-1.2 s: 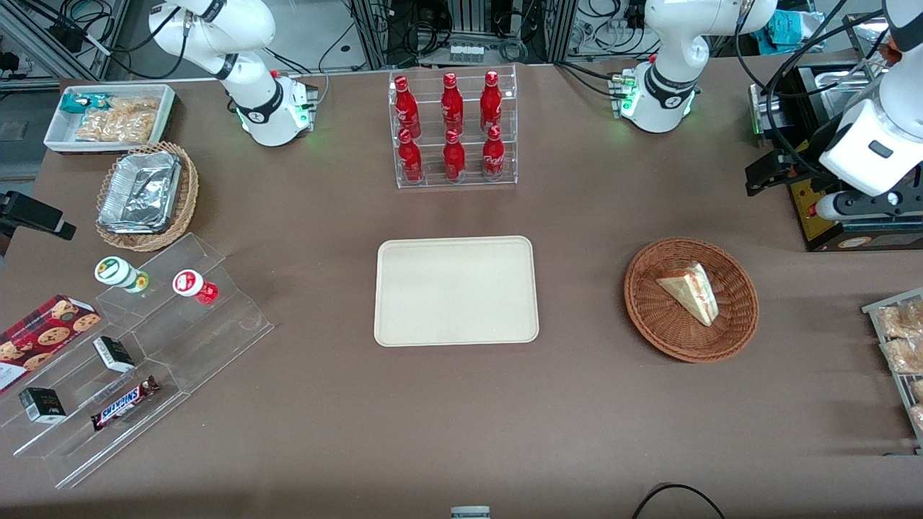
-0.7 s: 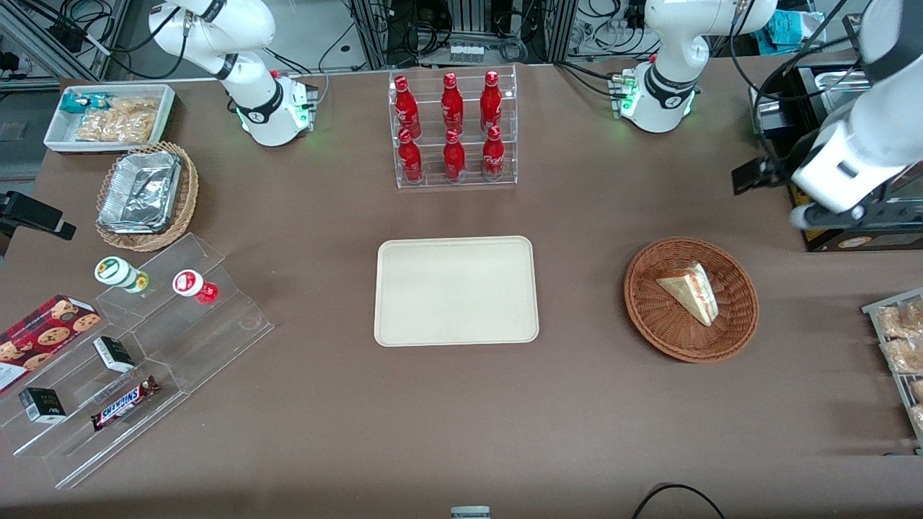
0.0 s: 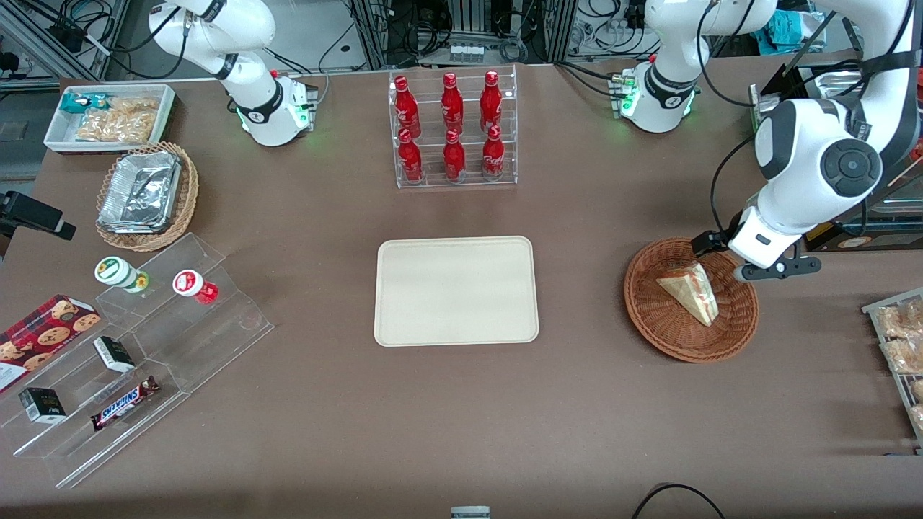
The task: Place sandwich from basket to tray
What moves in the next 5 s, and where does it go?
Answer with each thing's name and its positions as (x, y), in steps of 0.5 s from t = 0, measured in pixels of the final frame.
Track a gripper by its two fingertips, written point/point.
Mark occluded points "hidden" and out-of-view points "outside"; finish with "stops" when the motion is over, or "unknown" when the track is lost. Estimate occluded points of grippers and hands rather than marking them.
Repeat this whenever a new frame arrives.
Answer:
triangular sandwich: (691, 293) (691, 293) (691, 293) (691, 291) (691, 290) (633, 293) (537, 296) (469, 290) (456, 288) stops
gripper: (699, 253)/(743, 248) (702, 270)/(731, 244) (693, 286)/(714, 257) (680, 297)/(696, 268) (681, 281)/(688, 271) (633, 274)/(639, 270) (529, 277)/(535, 276) (462, 270)/(469, 269) (453, 273)/(459, 271) (440, 275)/(463, 269) (450, 249)/(491, 235)

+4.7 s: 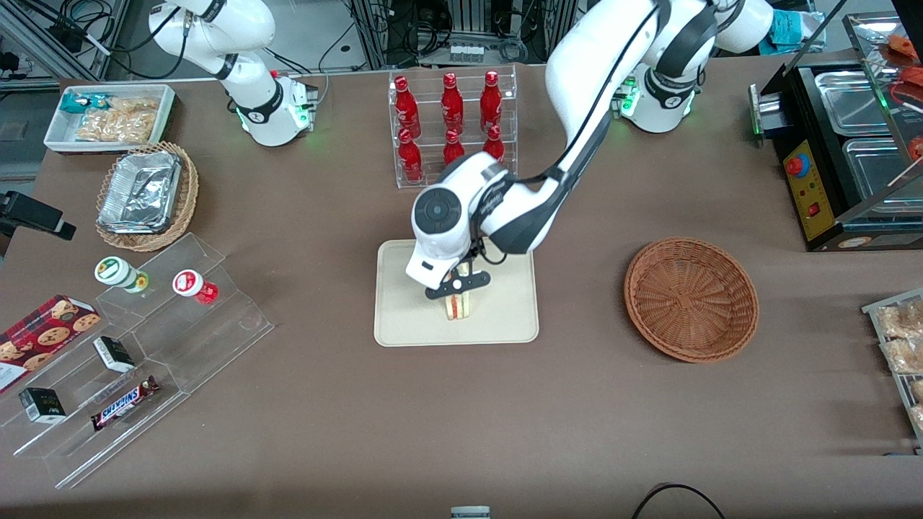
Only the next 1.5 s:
gripper: (433, 267)/(470, 257) (479, 253)/(520, 237) (551, 260)/(595, 244) (624, 227)/(672, 213)

